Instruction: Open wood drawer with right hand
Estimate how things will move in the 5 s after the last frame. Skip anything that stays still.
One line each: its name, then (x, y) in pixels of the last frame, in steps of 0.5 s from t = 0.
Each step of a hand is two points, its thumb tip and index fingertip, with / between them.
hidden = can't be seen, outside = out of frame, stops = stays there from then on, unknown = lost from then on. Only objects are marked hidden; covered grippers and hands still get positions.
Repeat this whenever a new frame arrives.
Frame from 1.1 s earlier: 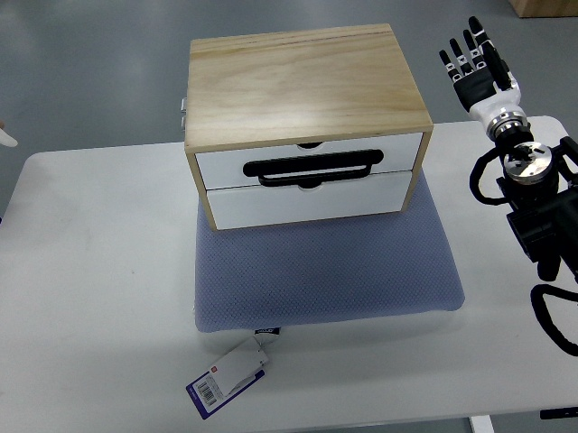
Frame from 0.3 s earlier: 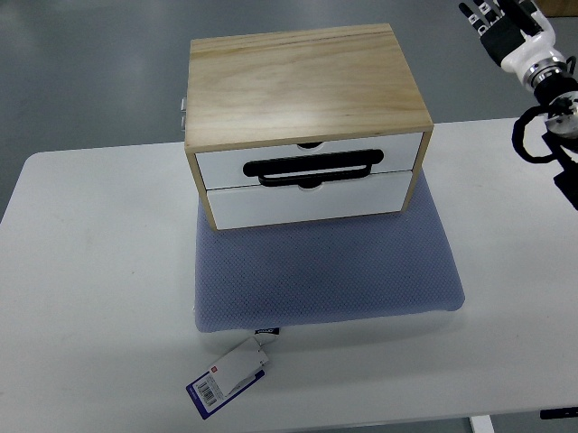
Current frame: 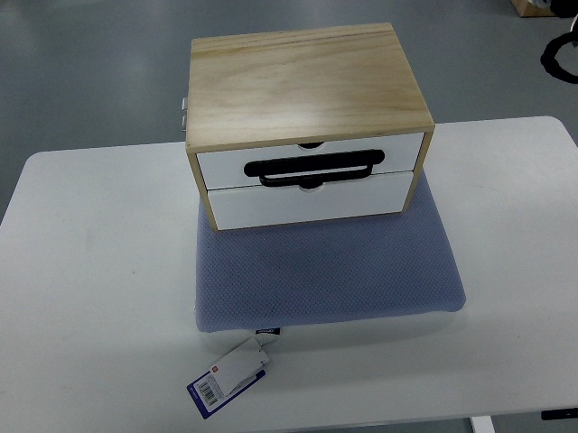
white-front wooden drawer with black handle: (310, 157) (310, 157) (310, 157) (310, 157) (310, 157) (310, 159) (311, 161) (311, 170) (314, 180) (318, 188) (316, 191)
right robot hand: outside outside (294, 189)/(238, 141) (299, 206)/(254, 159) (310, 212)/(273, 163) (319, 220)/(283, 170) (327, 229)/(291, 180) (331, 245)/(293, 198) (336, 263)/(292, 217) (348, 280)/(296, 233) (348, 286)/(293, 238)

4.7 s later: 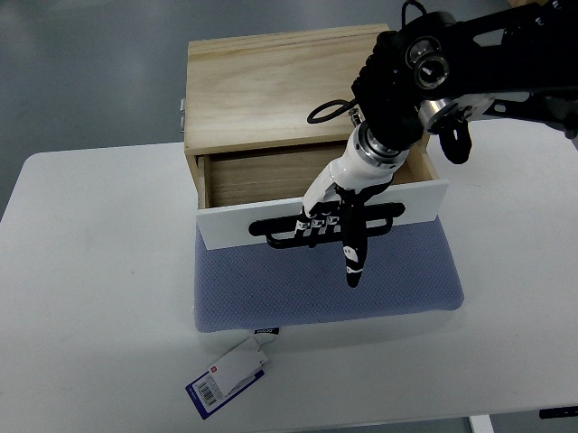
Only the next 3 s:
right robot hand: (353, 285)/(298, 238) (345, 286)/(289, 238) (347, 275)/(293, 232) (342, 245)/(285, 202) (321, 129)/(281, 83) outside (494, 11)/(483, 0)

